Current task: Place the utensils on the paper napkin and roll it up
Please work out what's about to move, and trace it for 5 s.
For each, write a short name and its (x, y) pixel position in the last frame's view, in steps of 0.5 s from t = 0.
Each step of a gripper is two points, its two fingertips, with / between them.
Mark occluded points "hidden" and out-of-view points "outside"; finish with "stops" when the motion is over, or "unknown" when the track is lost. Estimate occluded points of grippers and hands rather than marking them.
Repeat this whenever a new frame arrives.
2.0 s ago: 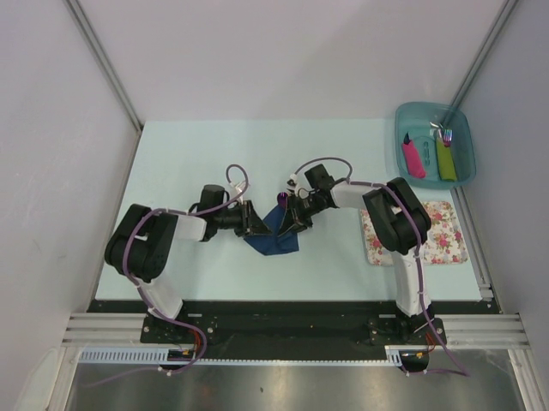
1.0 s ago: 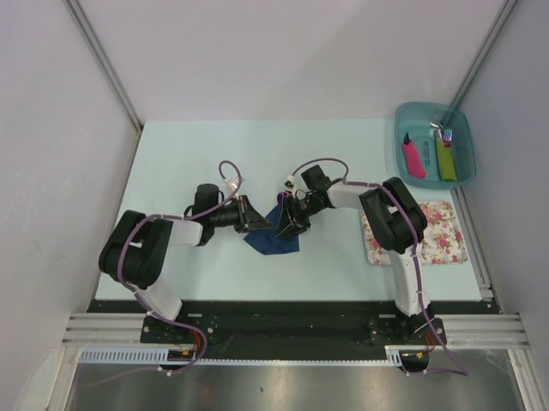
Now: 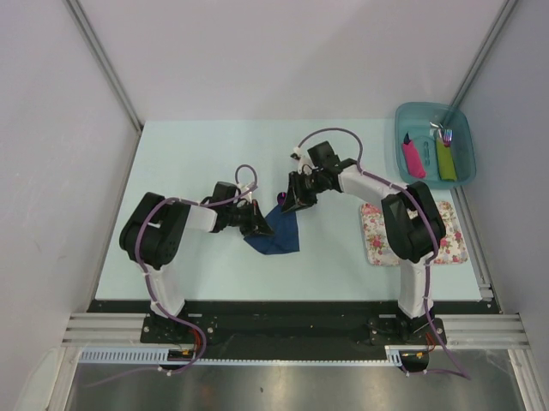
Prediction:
robot's left gripper: (274, 234)/(274, 234) (273, 233)/(273, 233) (273, 233)/(273, 233) (271, 234)/(271, 234) (285, 235)/(287, 235) (286, 243)/(286, 243) (286, 242)/(286, 242) (284, 242)/(286, 241) (241, 232)/(252, 228) (261, 239)/(269, 235) (272, 227)/(280, 224)
robot's right gripper: (282, 212)/(285, 212) (285, 222)/(285, 222) (284, 223)/(284, 223) (281, 225)/(281, 225) (281, 225)/(281, 225) (281, 223)/(282, 223) (279, 214)/(280, 213) (282, 222)/(282, 222) stops

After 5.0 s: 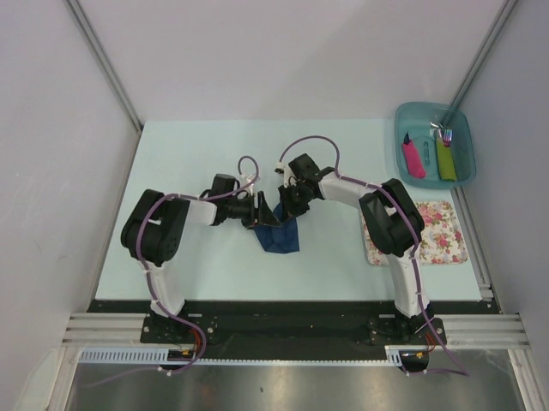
dark blue paper napkin: (280, 231) (279, 232) (286, 229) (287, 229) stops
robot's left gripper: (272, 227)/(280, 224) (258, 239)/(259, 238) (283, 232)/(283, 232) (284, 239)/(284, 239) (284, 239)/(284, 239) (284, 239)/(284, 239) (288, 234)/(288, 234) (303, 231)/(303, 231) (304, 234)/(304, 234) (301, 239)/(301, 239) (302, 239)/(302, 239)
robot's right gripper: (282, 222)/(282, 222) (282, 222)/(282, 222) (282, 222)/(282, 222) (281, 222)/(281, 222) (289, 214)/(290, 214) (286, 227)/(287, 227) (288, 231)/(288, 231) (288, 231)/(288, 231) (289, 230)/(290, 231) (290, 214)/(291, 214) (292, 215)/(293, 215)

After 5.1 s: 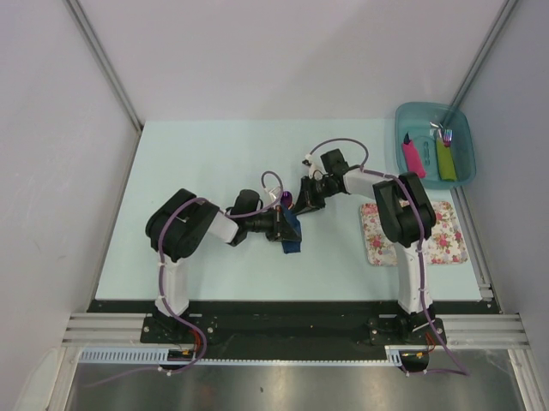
dark blue paper napkin: (291, 229) (292, 229) (294, 230) (297, 230) (297, 231) (298, 231) (298, 231) (298, 230) (297, 221) (295, 206) (290, 205)
purple metallic spoon: (289, 220) (290, 220) (291, 220) (291, 220) (291, 220) (291, 220) (291, 220) (290, 220) (289, 208) (285, 193) (278, 190)
gold knife: (291, 221) hidden hidden hidden hidden hidden hidden hidden hidden (283, 192) (273, 190)
robot's left gripper: (302, 239)/(302, 239) (303, 239)/(303, 239) (303, 240)/(306, 240) (294, 228)/(296, 227) (297, 248)/(298, 248) (297, 248)/(297, 248) (297, 248)/(298, 248) (285, 229)/(289, 228) (246, 198)/(259, 203) (228, 178)/(246, 197) (247, 187)/(256, 210)
robot's right gripper: (293, 213)/(294, 214) (292, 210)/(298, 212) (296, 219)/(296, 219) (296, 219)/(296, 219) (296, 219)/(296, 219) (292, 214)/(300, 216) (291, 214)/(292, 214) (292, 213)/(292, 213) (288, 202)/(288, 202) (286, 181)/(286, 181) (274, 187)/(274, 187)

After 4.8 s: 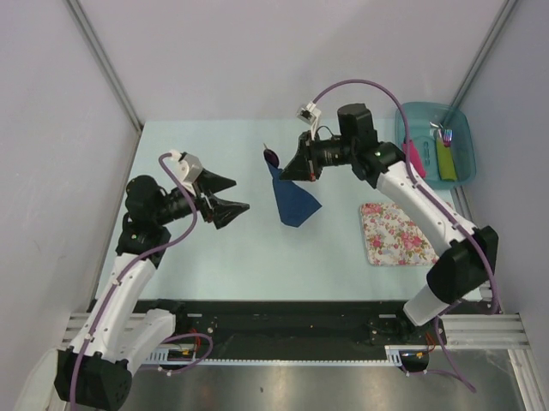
dark blue paper napkin: (293, 199) (286, 212) (281, 221) (284, 226) (279, 225) (275, 223) (268, 226) (266, 222) (273, 206) (274, 197) (272, 198)
purple metallic spoon: (281, 184) (273, 199) (267, 209) (269, 212) (265, 210) (262, 210) (262, 214) (264, 211) (263, 194) (263, 186) (264, 186)
iridescent fork: hidden hidden hidden (270, 219) (266, 216) (262, 216) (263, 220) (264, 217) (264, 200) (265, 192) (266, 193)
gold knife: (278, 183) (268, 198) (260, 209) (263, 213) (259, 211) (256, 211) (256, 214) (258, 211) (258, 196) (257, 188) (258, 189)
robot's left gripper: (236, 183)/(248, 204) (262, 197)/(267, 221) (272, 205)/(274, 213) (275, 210)/(275, 210) (267, 207)/(267, 207) (266, 209)/(266, 209) (269, 215)/(269, 215) (271, 219)/(271, 219) (269, 192)/(269, 192) (265, 183)/(265, 183) (268, 184)/(268, 184)
robot's right gripper: (279, 177)/(279, 177) (268, 197)/(268, 197) (265, 198)/(265, 198) (265, 205)/(274, 184) (300, 230)/(305, 205) (305, 224)/(305, 224) (281, 219)/(281, 219) (259, 235)/(259, 235) (296, 186)/(301, 182) (295, 192)/(311, 173) (275, 213)/(285, 195)

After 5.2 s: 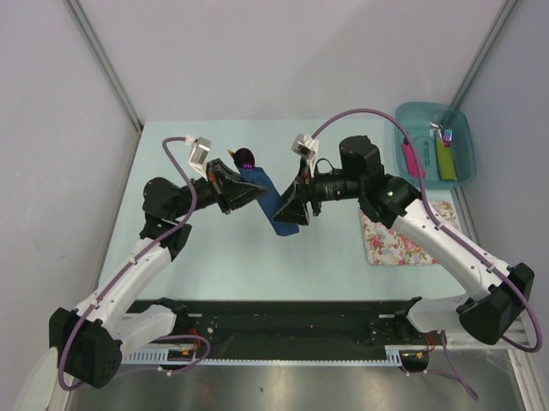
dark blue paper napkin: (271, 200) (270, 205) (271, 209) (272, 212) (272, 194) (270, 191) (270, 189) (271, 184) (273, 186) (274, 182) (274, 177)
purple metallic spoon: (265, 188) (264, 193) (267, 198) (268, 200) (271, 182) (270, 178) (269, 177) (270, 173) (273, 175) (274, 171) (273, 166)
iridescent fork: (267, 195) (266, 201) (268, 205) (269, 207) (270, 189) (269, 187) (268, 186) (270, 181) (272, 182) (273, 178) (272, 173)
gold knife: (258, 191) (258, 195) (260, 199) (262, 202) (263, 183) (262, 180) (261, 179) (264, 174) (266, 175) (267, 171) (266, 166)
robot's left gripper: (268, 186)/(268, 186) (271, 192)/(271, 192) (273, 199)/(273, 199) (273, 193)/(273, 203) (269, 199)/(271, 221) (278, 202)/(278, 220) (282, 203)/(282, 214) (282, 206)/(282, 206) (284, 208)/(284, 208) (285, 202)/(285, 203) (285, 201)/(285, 201)
robot's right gripper: (273, 218)/(278, 202) (267, 217)/(268, 210) (264, 221)/(264, 218) (265, 221)/(266, 219) (265, 204)/(266, 202) (263, 201)/(264, 199) (263, 197)/(263, 195) (263, 193)/(264, 192) (269, 183)/(273, 174) (267, 190)/(271, 183) (270, 183)/(270, 183)

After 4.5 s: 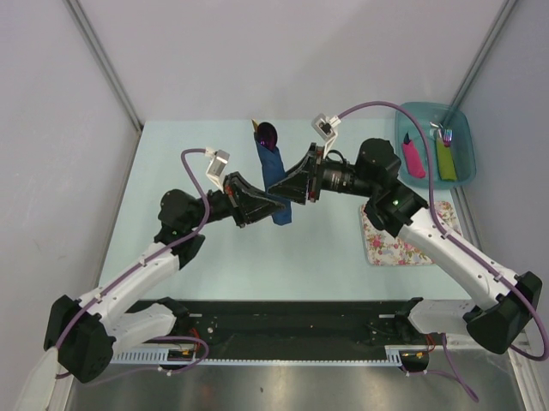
dark blue paper napkin: (274, 182) (274, 176) (274, 171) (299, 157) (366, 128) (426, 137) (423, 145) (408, 151) stops
purple metallic spoon: (274, 171) (273, 165) (273, 160) (298, 145) (366, 115) (426, 128) (423, 137) (408, 144) (407, 147) stops
iridescent fork: (273, 178) (272, 173) (272, 167) (297, 152) (365, 121) (426, 132) (431, 139) hidden hidden hidden hidden
gold knife: (267, 171) (266, 165) (266, 160) (293, 146) (356, 115) hidden hidden hidden hidden hidden hidden
robot's left gripper: (285, 202)/(285, 202) (285, 201)/(285, 201) (285, 192)/(285, 192) (283, 183)/(285, 197) (275, 193)/(284, 210) (273, 207)/(283, 223) (272, 208)/(282, 222) (272, 212)/(283, 223) (273, 213)/(284, 223) (274, 212)/(285, 221) (274, 208)/(285, 217)
robot's right gripper: (267, 189)/(270, 184) (270, 183)/(270, 183) (271, 183)/(272, 182) (284, 170)/(284, 170) (372, 134)/(372, 134) (427, 145)/(427, 145) (418, 152)/(418, 152) (406, 162)/(406, 162) (406, 163)/(409, 163) (404, 163)/(409, 164) (406, 158)/(415, 160)

